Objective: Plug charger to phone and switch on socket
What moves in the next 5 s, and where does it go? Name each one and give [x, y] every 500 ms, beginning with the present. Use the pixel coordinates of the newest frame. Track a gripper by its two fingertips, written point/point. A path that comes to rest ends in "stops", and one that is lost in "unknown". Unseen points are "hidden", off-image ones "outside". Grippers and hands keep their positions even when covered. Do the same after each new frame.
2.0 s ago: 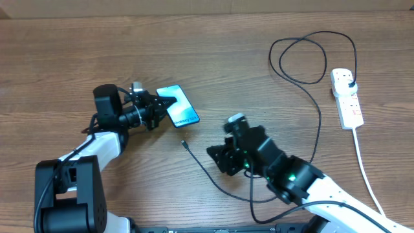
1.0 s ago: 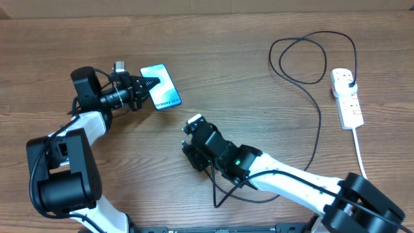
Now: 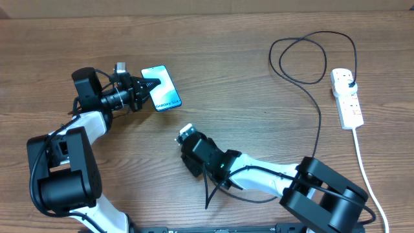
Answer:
Galaxy smartphone with blue screen: [162, 88] [162, 88] [162, 89] [162, 89] [175, 93] [188, 93] [200, 92] [210, 91] stops
robot's left gripper: [159, 83]/[159, 82] [160, 83]/[160, 83] [160, 83]/[160, 83] [160, 84]/[160, 83] [171, 86]/[171, 86] [197, 91]/[197, 90] [209, 88]/[209, 87] [208, 86]/[208, 86] [208, 84]/[208, 84] stops
robot's right gripper: [185, 155]/[196, 147] [183, 152]/[191, 146] [187, 147]/[187, 147] [195, 152]/[195, 152] [207, 139]/[207, 139] [252, 131]/[252, 131] [263, 133]/[263, 133] [256, 139]/[256, 139] [251, 142]/[251, 142] [228, 137]/[228, 137] [223, 128]/[223, 128]

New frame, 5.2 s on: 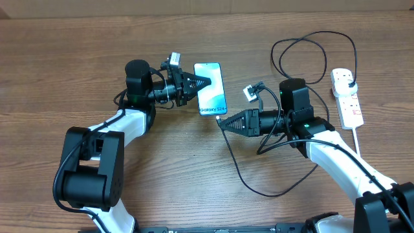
Galaxy smartphone with blue screen: [210, 89] [210, 89] [210, 88] [210, 87] [209, 86] [209, 83] [208, 81] [206, 80] [206, 80] [205, 79] [202, 78]
robot's left gripper: [209, 82]/[209, 82] [209, 82]/[209, 82] [209, 82]/[209, 81] [209, 81]/[209, 81] [208, 79]/[208, 79] [208, 77]/[208, 77] [210, 74]/[210, 74] [206, 73]/[206, 73] [206, 73]/[206, 73] [204, 72]/[204, 72] [203, 72]/[203, 71]
robot's right gripper: [222, 125]/[222, 125] [221, 122]/[221, 122] [218, 122]/[218, 122] [218, 121]/[218, 121] [218, 119]/[218, 119] [218, 117]/[218, 117] [218, 115]/[218, 115] [218, 113]/[218, 113] [217, 113]/[217, 113] [223, 121]/[223, 121] [225, 127]/[232, 129]

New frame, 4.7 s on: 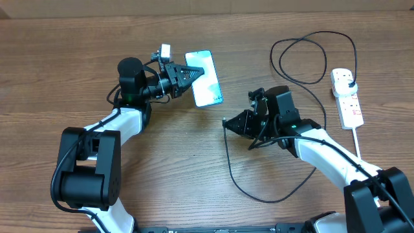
Galaxy smartphone with blue screen: [204, 78] [201, 77] [193, 74] [190, 73] [190, 74] [191, 74] [191, 76] [195, 78] [201, 80] stops
robot's left gripper: [203, 72]/[203, 71] [199, 70]/[199, 70] [188, 67]/[188, 66] [188, 67]/[188, 67] [189, 67]/[189, 67] [189, 68]/[189, 67] [190, 70]/[190, 70] [191, 71]/[191, 70] [199, 73]/[199, 73] [203, 74]/[203, 74] [203, 74]/[203, 74]
robot's right gripper: [227, 125]/[228, 125] [222, 129]/[231, 131] [212, 135]/[224, 132] [209, 136]/[225, 130] [211, 137]/[216, 135] [214, 136]/[214, 136] [212, 128]/[212, 128] [207, 132]/[207, 132] [212, 135]/[212, 135] [211, 129]/[211, 129] [212, 123]/[212, 123]

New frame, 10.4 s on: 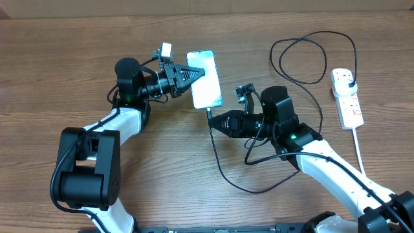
Galaxy smartphone with blue screen: [204, 79] [204, 79] [204, 79] [204, 79] [205, 80] [206, 80] [206, 81] [206, 82] [204, 87] [204, 95] [204, 104]
robot's left gripper: [204, 73]/[204, 73] [204, 73]/[204, 73] [204, 73]/[204, 73] [204, 73]/[204, 73] [205, 73]/[205, 73] [205, 74]/[205, 74] [206, 75]/[206, 75] [206, 75]/[206, 75] [204, 80]/[204, 79] [210, 101]/[211, 101] [207, 100]/[207, 100]
robot's right gripper: [211, 122]/[211, 122] [211, 122]/[211, 122] [211, 122]/[211, 122] [211, 122]/[211, 122] [211, 122]/[211, 122] [211, 122]/[211, 122] [212, 120]/[212, 120] [212, 120]/[212, 120] [218, 128]/[232, 128] [230, 136]/[253, 131] [231, 135]/[254, 130]

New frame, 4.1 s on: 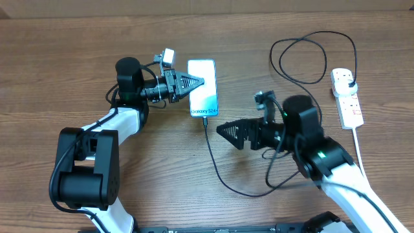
Galaxy smartphone with blue screen: [203, 88] [204, 97] [204, 106] [205, 114] [205, 116] stops
robot's left gripper: [203, 83]/[203, 83] [210, 103]/[211, 103] [206, 101]/[206, 101] [205, 107]/[205, 106] [196, 113]/[206, 108] [184, 117]/[205, 104] [172, 107]/[198, 100] [173, 107]/[202, 104] stops
robot's right gripper: [220, 130]/[238, 126] [231, 135]/[253, 131] [231, 135]/[254, 130] [232, 137]/[255, 132] [232, 137]/[255, 133] [234, 137]/[258, 133] [298, 96]/[324, 109] [359, 85]/[366, 94] [365, 90]/[365, 90] [360, 95]/[360, 95] [356, 95]/[356, 95]

